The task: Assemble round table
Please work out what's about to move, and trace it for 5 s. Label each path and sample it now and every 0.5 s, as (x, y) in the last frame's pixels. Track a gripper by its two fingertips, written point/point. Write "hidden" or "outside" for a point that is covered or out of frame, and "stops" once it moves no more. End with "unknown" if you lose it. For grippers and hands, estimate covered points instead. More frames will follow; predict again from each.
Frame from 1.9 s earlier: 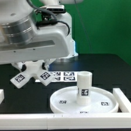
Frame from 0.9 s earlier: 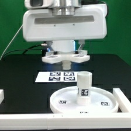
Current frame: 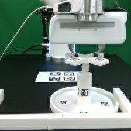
white cross-shaped table base: (87, 60) (85, 65) (85, 68) (84, 70) stops
gripper: (78, 60)/(94, 60) (77, 66)/(93, 66) (77, 70)/(92, 70) (76, 70)/(92, 71) (78, 70)/(92, 72) (80, 70)/(89, 73) (79, 64)/(94, 67) (80, 61)/(103, 60) (79, 62)/(103, 60) (80, 64)/(99, 61) (75, 67)/(95, 64)

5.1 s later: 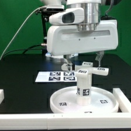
gripper: (74, 69)/(95, 66) (76, 71)/(97, 68) (78, 65)/(99, 62) (74, 66)/(94, 64) (74, 67)/(94, 64) (76, 68)/(96, 65) (87, 72)/(104, 68) (87, 69)/(103, 66) (84, 62)/(98, 58) (86, 65)/(92, 60) (87, 66)/(87, 60)

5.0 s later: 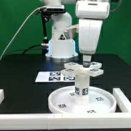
white cross-shaped table base: (82, 69) (82, 69) (83, 69) (83, 69) (83, 69) (83, 69) (82, 69) (82, 69) (85, 70) stops
gripper: (87, 66)/(87, 60) (80, 69)/(81, 62) (80, 72)/(82, 65) (82, 71)/(85, 64) (81, 70)/(86, 64) (79, 73)/(85, 66) (79, 71)/(84, 67) (75, 71)/(87, 69) (78, 70)/(94, 70) (79, 69)/(94, 71) (80, 70)/(91, 72)

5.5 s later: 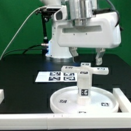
gripper: (78, 63)/(96, 65) (76, 61)/(100, 60) (73, 63)/(94, 60) (76, 67)/(92, 63) (78, 72)/(96, 68) (77, 75)/(95, 71) (77, 74)/(93, 73) (78, 73)/(92, 75) (80, 73)/(90, 75) (81, 73)/(88, 76) (80, 68)/(91, 70)

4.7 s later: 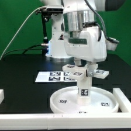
gripper: (80, 72)/(89, 76) (80, 64)/(93, 66) (81, 63)/(103, 63) (77, 64)/(101, 61) (77, 65)/(98, 62) (76, 69)/(97, 66) (74, 72)/(96, 70) (77, 73)/(92, 71) (77, 72)/(93, 72) (78, 71)/(91, 72) (81, 70)/(88, 73)

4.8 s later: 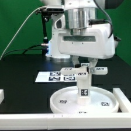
gripper: (79, 71)/(90, 73) (82, 70)/(88, 73) (81, 63)/(94, 65) (79, 63)/(101, 62) (76, 64)/(99, 62) (74, 67)/(95, 64) (72, 70)/(95, 67) (74, 71)/(97, 69) (73, 74)/(96, 72) (77, 73)/(92, 73) (79, 73)/(92, 75)

